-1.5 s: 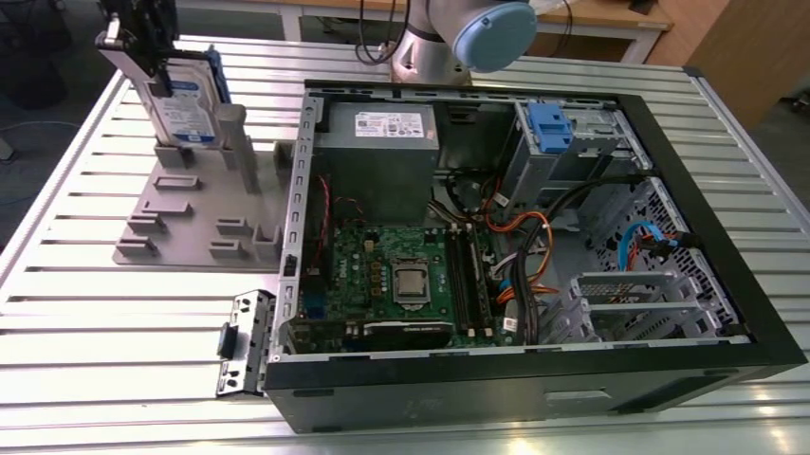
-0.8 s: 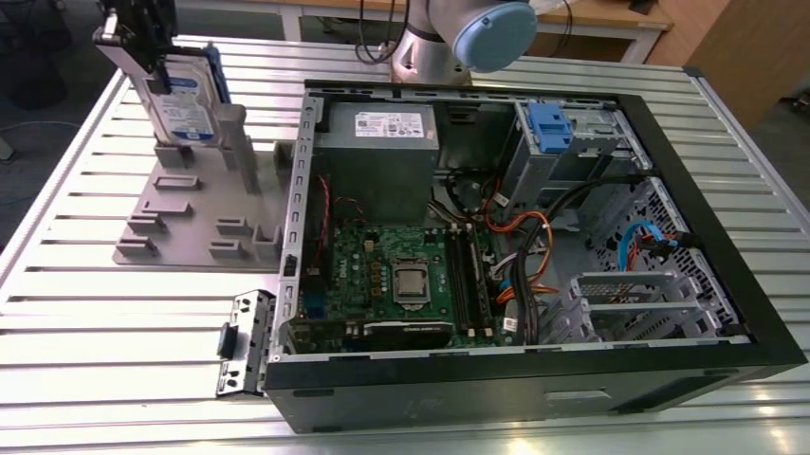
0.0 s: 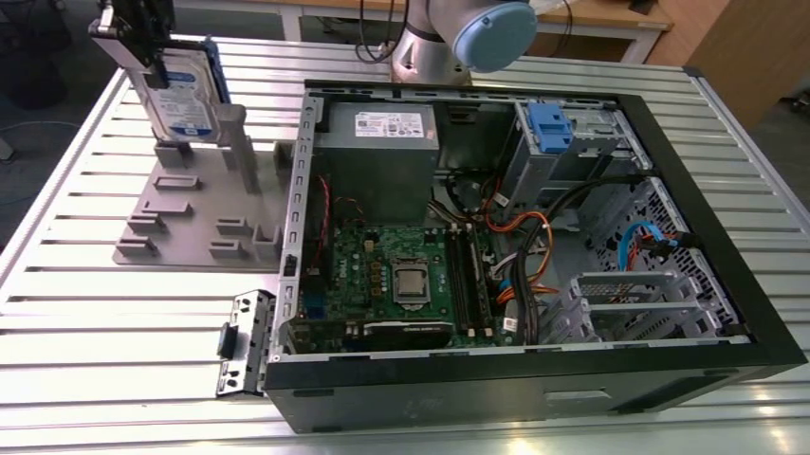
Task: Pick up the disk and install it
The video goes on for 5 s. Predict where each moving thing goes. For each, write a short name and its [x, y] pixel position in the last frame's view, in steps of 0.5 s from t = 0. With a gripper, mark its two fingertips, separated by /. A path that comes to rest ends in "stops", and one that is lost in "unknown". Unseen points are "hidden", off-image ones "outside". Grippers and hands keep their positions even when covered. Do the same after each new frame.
hard disk in blue caddy: [182, 91] [181, 88] [180, 86] [179, 84] [178, 81] [177, 79] [176, 76] [175, 73] [174, 70] stops
gripper: [168, 71]/[160, 83] [167, 68]/[158, 80] [166, 65]/[157, 77] [165, 62]/[156, 74] [163, 59]/[154, 71] [162, 56]/[153, 68] [161, 53]/[152, 65] [159, 50]/[150, 62] [158, 46]/[149, 59] [157, 43]/[147, 55] [155, 40]/[146, 52]

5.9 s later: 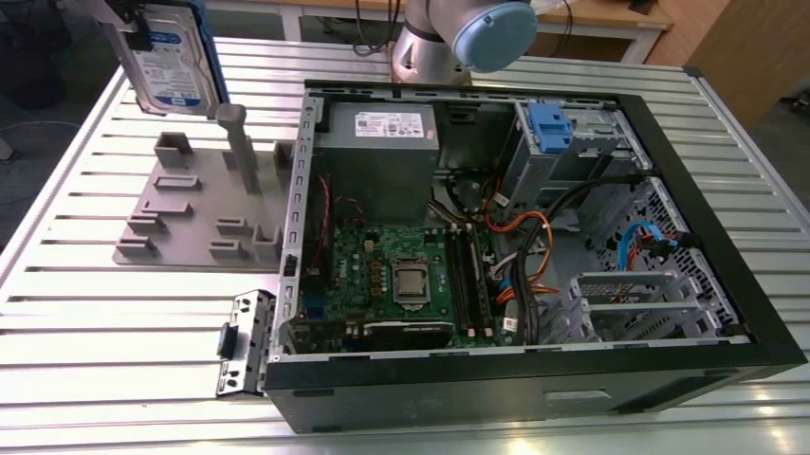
hard disk in blue caddy: [171, 59] [169, 57] [168, 54] [168, 51] [167, 49] [166, 47] [165, 45] [164, 44] stops
gripper: [153, 33]/[143, 45] [151, 30]/[141, 42] [150, 26]/[140, 38] [148, 23]/[138, 35] [147, 19]/[136, 31] [145, 16]/[135, 28] [144, 12]/[133, 24] [142, 8]/[132, 20] [141, 4]/[130, 16] [139, 1]/[128, 13] outside/[126, 9]

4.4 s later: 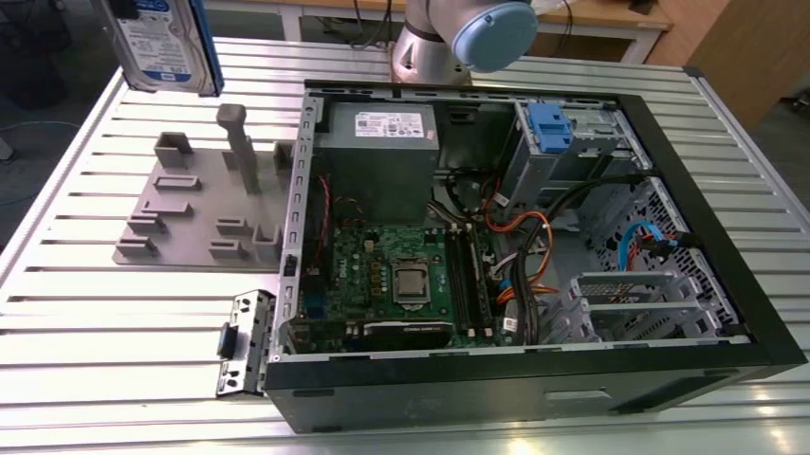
hard disk in blue caddy: [162, 40] [161, 39] [161, 37] [160, 35] [159, 33] [158, 32] [158, 30] [157, 29] stops
gripper: [139, 1]/[129, 13] outside/[127, 9] outside/[125, 5] outside/[123, 1] outside outside outside outside outside outside outside

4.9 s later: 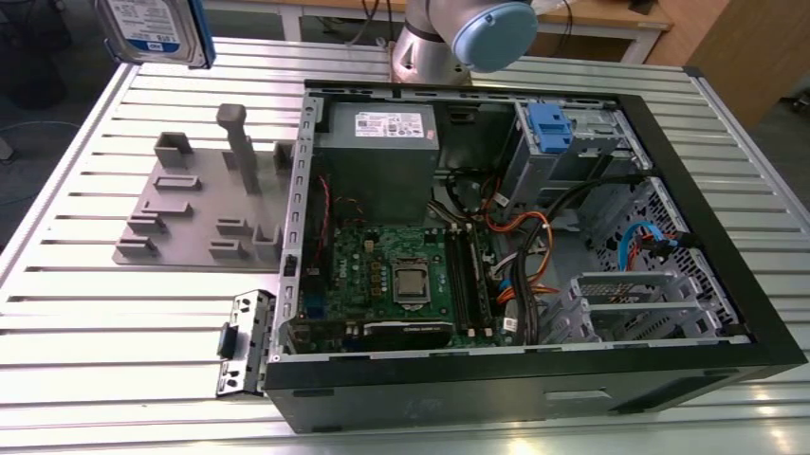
hard disk in blue caddy: [153, 24] [152, 23] [151, 21] [151, 20] [149, 18] [147, 16] [146, 13] [144, 10] stops

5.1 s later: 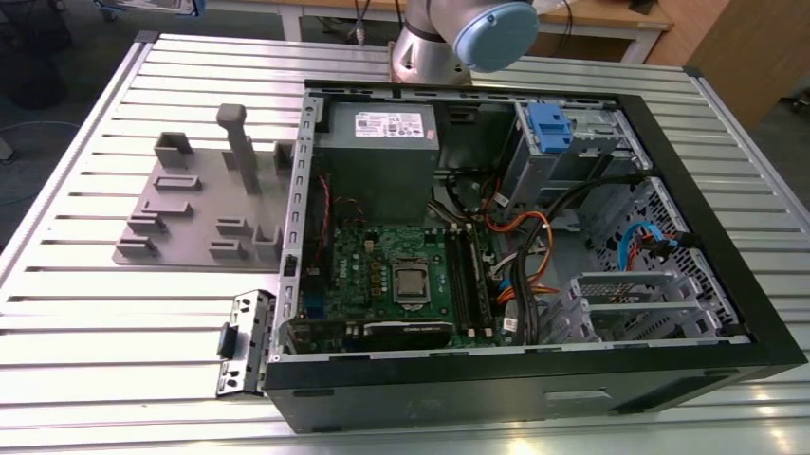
hard disk in blue caddy: [146, 5] [148, 5] [152, 5] [156, 5] [159, 5] [163, 6] [167, 6] [171, 6] [176, 6] [181, 6] [186, 7]

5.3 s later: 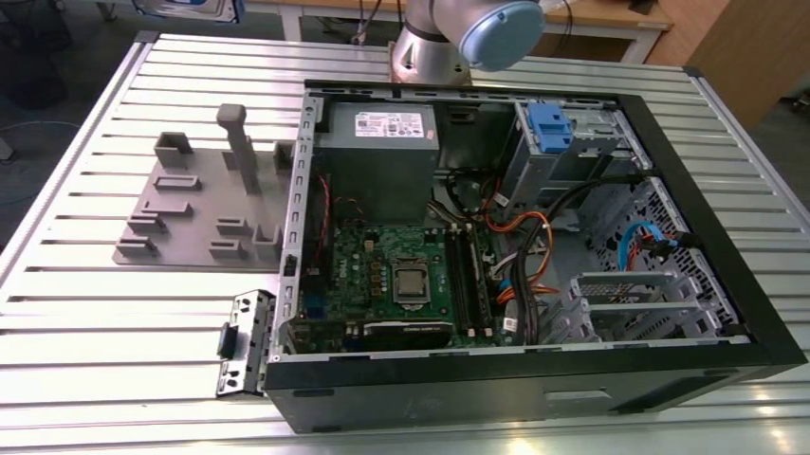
hard disk in blue caddy: [189, 8] [194, 8] [200, 8] [205, 8] [211, 8] [216, 9] [223, 9] [229, 9] [235, 9] [241, 10] [247, 10]

